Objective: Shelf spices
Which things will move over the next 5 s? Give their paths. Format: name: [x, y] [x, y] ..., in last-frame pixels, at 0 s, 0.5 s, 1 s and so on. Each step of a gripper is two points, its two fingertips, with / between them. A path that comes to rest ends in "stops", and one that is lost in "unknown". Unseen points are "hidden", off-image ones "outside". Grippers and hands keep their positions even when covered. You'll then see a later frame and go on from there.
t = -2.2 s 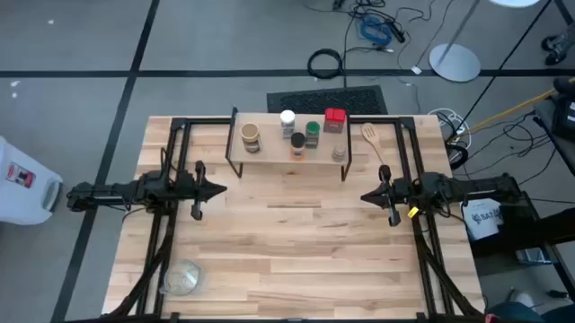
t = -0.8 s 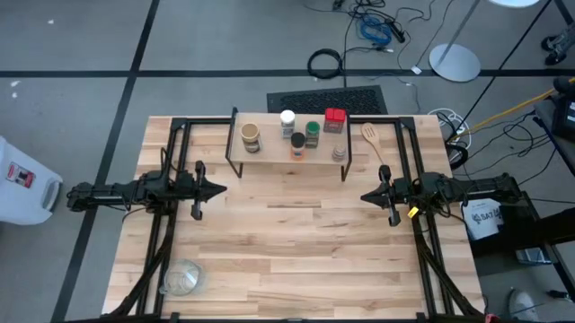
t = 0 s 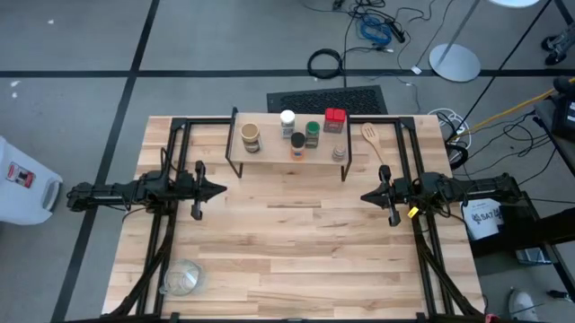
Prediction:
robot's right gripper: [360, 197]/[360, 197] [360, 197]/[360, 197] [360, 197]/[360, 197] [360, 197]/[360, 197] [360, 197]/[360, 197] [360, 197]/[360, 197] [362, 194]/[362, 194] [367, 182]/[367, 182] [356, 174]/[356, 174] [354, 182]/[354, 182] [354, 183]/[354, 183]

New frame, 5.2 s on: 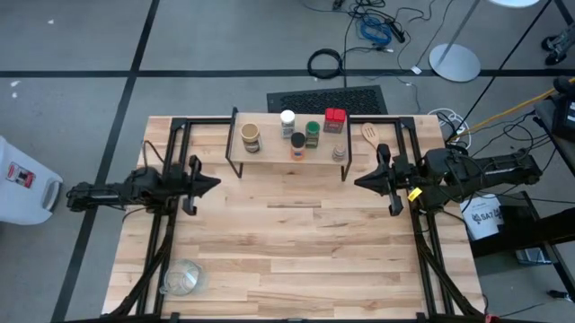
robot's left gripper: [221, 181]/[221, 181] [216, 162]/[216, 162] [225, 164]/[225, 164] [228, 158]/[229, 166] stops
robot's right gripper: [354, 182]/[354, 182] [348, 185]/[348, 185] [342, 188]/[342, 188] [341, 169]/[341, 169] [334, 138]/[334, 138] [327, 127]/[328, 123] [333, 156]/[336, 144] [336, 155]/[341, 135] [334, 158]/[338, 138] stops

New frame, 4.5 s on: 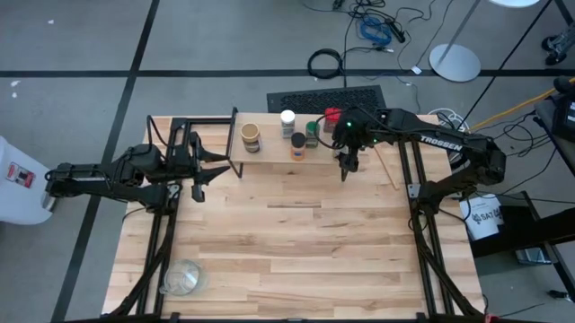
small clear shaker: [339, 153] [339, 153] [339, 153] [339, 153] [339, 159] [339, 189] [340, 213] hidden hidden [332, 219] [335, 222]
robot's left gripper: [232, 158]/[233, 167] [232, 158]/[233, 167] [232, 158]/[233, 167] [232, 158]/[233, 167] [232, 158]/[233, 167] [232, 158]/[233, 167] [232, 159]/[233, 168] [232, 157]/[233, 166] [239, 159]/[240, 167] [244, 159]/[245, 168] [244, 159]/[245, 168]
robot's right gripper: [337, 158]/[342, 139] [337, 158]/[342, 139] [335, 160]/[340, 144] [337, 159]/[340, 147] [337, 160]/[340, 151] [334, 181]/[336, 173] [346, 223]/[348, 212] [347, 237]/[350, 227] [356, 229]/[360, 221] [333, 223]/[337, 214] [332, 226]/[336, 217]

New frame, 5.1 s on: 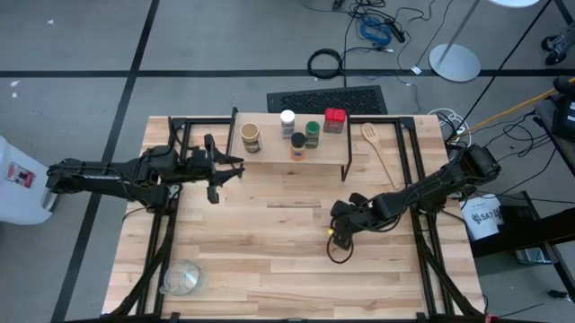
robot's left gripper: [244, 159]/[245, 168] [244, 160]/[245, 169] [245, 160]/[245, 169] [245, 160]/[245, 169] [241, 149]/[243, 158] [240, 146]/[242, 156] [227, 118]/[237, 139] [232, 115]/[241, 135] [241, 113]/[249, 138] [251, 120]/[257, 143] [251, 124]/[256, 146]
robot's right gripper: [335, 228]/[339, 220] [346, 234]/[350, 225] [352, 233]/[356, 224] [351, 233]/[356, 224] [349, 234]/[356, 220] [350, 233]/[355, 220] [341, 235]/[345, 221] [327, 244]/[328, 228] stops

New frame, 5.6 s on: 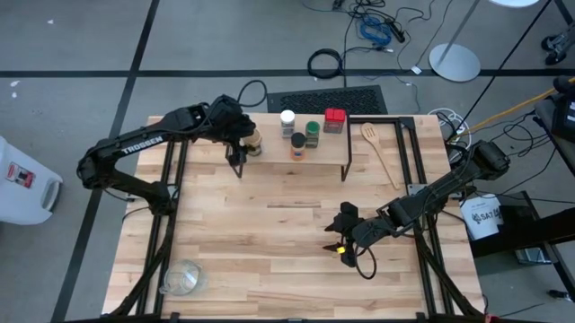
tan-lidded spice jar: [252, 142] [253, 153] [253, 169] [247, 203] [242, 217] [239, 218] [239, 222] [239, 225] stops
robot's left gripper: [252, 133]/[254, 149] [248, 133]/[251, 150] [257, 161]/[257, 179] [245, 192]/[246, 209] [243, 206]/[245, 222] [238, 207]/[241, 223] [238, 212]/[240, 231] [241, 215]/[243, 235] [248, 199]/[250, 221] [254, 168]/[260, 191] [248, 165]/[255, 187]
robot's right gripper: [324, 247]/[325, 231] [324, 247]/[325, 231] [327, 244]/[327, 228] [327, 243]/[327, 227] [327, 243]/[327, 227] [327, 243]/[327, 227] [327, 243]/[327, 227] [327, 243]/[327, 227] [321, 229]/[323, 213] [306, 162]/[312, 144] [296, 150]/[302, 129]

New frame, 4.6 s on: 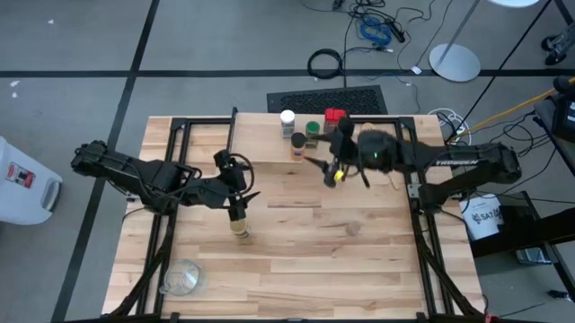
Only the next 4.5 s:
black-lidded orange spice jar: [297, 146] [297, 146] [297, 146] [297, 146] [297, 147] [296, 150] [297, 162] [303, 185] [318, 222] [318, 228]
robot's left gripper: [254, 168]/[260, 191] [247, 163]/[254, 185] [249, 156]/[257, 178] [255, 159]/[261, 181] [255, 159]/[261, 181] [255, 159]/[261, 181] [255, 159]/[261, 181] [255, 158]/[261, 180] [253, 157]/[260, 180] [258, 158]/[265, 180]
robot's right gripper: [305, 156]/[311, 137] [293, 152]/[299, 131] [291, 149]/[298, 129] [292, 152]/[299, 132] [292, 153]/[297, 137] [292, 151]/[296, 139] [288, 161]/[292, 149] [299, 188]/[301, 175] [314, 224]/[316, 211] [310, 233]/[313, 220]

